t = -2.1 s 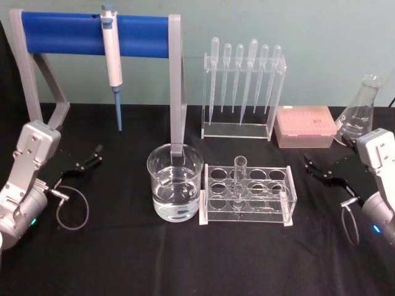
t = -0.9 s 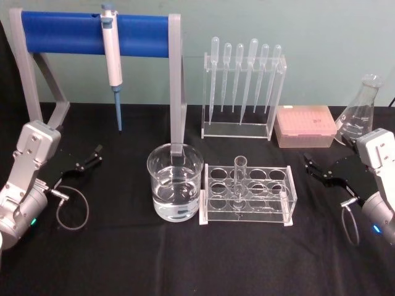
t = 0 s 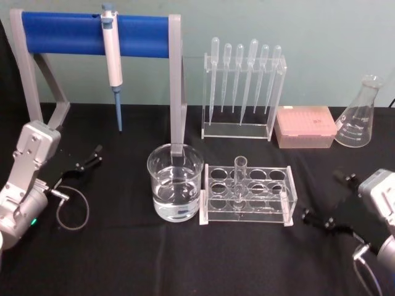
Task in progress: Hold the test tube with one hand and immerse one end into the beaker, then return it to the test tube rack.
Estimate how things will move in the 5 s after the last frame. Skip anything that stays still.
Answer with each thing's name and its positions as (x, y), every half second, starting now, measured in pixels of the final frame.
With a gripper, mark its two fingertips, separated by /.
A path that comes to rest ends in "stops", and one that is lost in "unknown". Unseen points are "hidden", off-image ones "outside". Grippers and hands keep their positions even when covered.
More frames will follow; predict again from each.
clear glass test tube: (239, 184) (239, 184) (239, 184) (239, 184) (240, 183) (243, 176) (247, 161) (248, 152) stops
robot's right gripper: (303, 204)/(335, 177) (241, 222)/(268, 185) (219, 196)/(250, 162) (216, 186)/(246, 157) (225, 178)/(241, 163) (232, 166)/(241, 158) (238, 146)/(247, 139) (237, 136)/(246, 130) stops

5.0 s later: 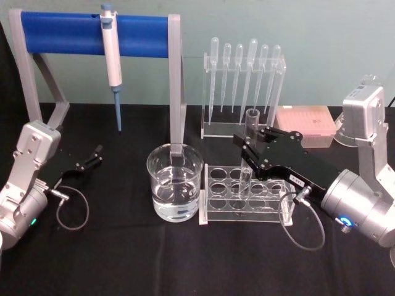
clear glass test tube: (248, 155) (248, 155) (248, 155) (248, 155) (248, 155) (248, 155) (247, 155) (247, 155) (227, 131) (191, 116) (178, 134)
robot's right gripper: (237, 139)/(245, 133) (237, 139)/(245, 133) (237, 139)/(245, 133) (237, 139)/(245, 133) (237, 139)/(245, 133) (237, 139)/(245, 133) (237, 139)/(245, 133) (236, 140)/(244, 133) (215, 112)/(224, 104) (175, 96)/(184, 89) (164, 121)/(172, 114)

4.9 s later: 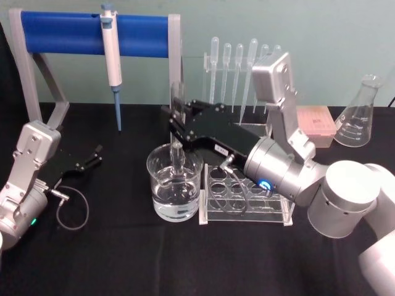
clear glass test tube: (178, 129) (177, 154) (178, 159) stops
robot's right gripper: (165, 114)/(173, 107) (165, 139)/(173, 133) (166, 145)/(174, 139) stops

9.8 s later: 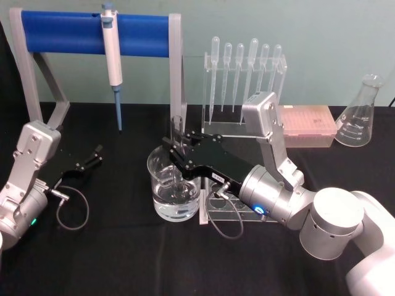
clear glass test tube: (178, 158) (178, 158) (178, 158) (178, 158) (178, 158) (178, 158) (178, 158) (177, 158) (176, 155) (173, 133) (196, 110)
robot's right gripper: (166, 145)/(174, 138) (166, 145)/(174, 138) (166, 145)/(174, 138) (166, 145)/(174, 138) (166, 145)/(174, 138) (166, 145)/(174, 138) (166, 145)/(174, 138) (166, 145)/(174, 138) (164, 144)/(172, 137) (158, 116)/(166, 108) (173, 89)/(181, 81)

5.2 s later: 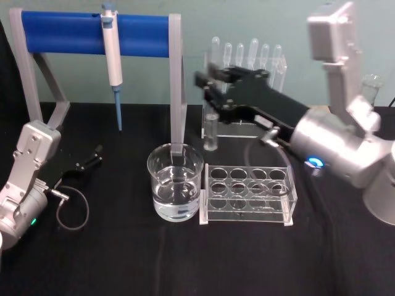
clear glass test tube: (212, 101) (249, 112) (246, 134) (244, 145) (244, 153) (242, 161) (241, 168) (238, 172) (235, 173) stops
robot's right gripper: (198, 81)/(207, 74) (243, 98)/(253, 91) (235, 117)/(244, 111) (234, 129)/(243, 123) (234, 135)/(243, 130) (231, 146)/(240, 140) (231, 154)/(240, 148) (227, 160)/(238, 152) (232, 176)/(259, 157) (309, 173)/(349, 158) (315, 172)/(353, 160)

